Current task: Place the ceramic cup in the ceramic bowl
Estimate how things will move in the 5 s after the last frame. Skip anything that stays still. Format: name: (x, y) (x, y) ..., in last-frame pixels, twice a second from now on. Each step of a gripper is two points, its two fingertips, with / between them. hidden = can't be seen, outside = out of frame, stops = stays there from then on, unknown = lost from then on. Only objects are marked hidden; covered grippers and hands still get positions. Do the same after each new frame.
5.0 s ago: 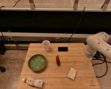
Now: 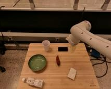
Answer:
robot's right gripper: (71, 53)/(66, 41) (69, 51)/(64, 40) (67, 51)/(62, 39) (66, 50)/(60, 38) (63, 49)/(58, 37) (62, 48)/(56, 37) (60, 47)/(55, 36) (59, 46)/(55, 35) (58, 45)/(54, 34) (56, 45)/(53, 34) (55, 45)/(52, 34)

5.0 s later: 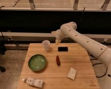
robot's right gripper: (55, 45)/(52, 34) (54, 46)/(51, 35) (53, 47)/(50, 36) (53, 47)/(49, 37) (52, 48)/(49, 38) (52, 49)/(48, 39) (51, 49)/(47, 40) (51, 50)/(47, 40) (50, 50)/(46, 41) stops

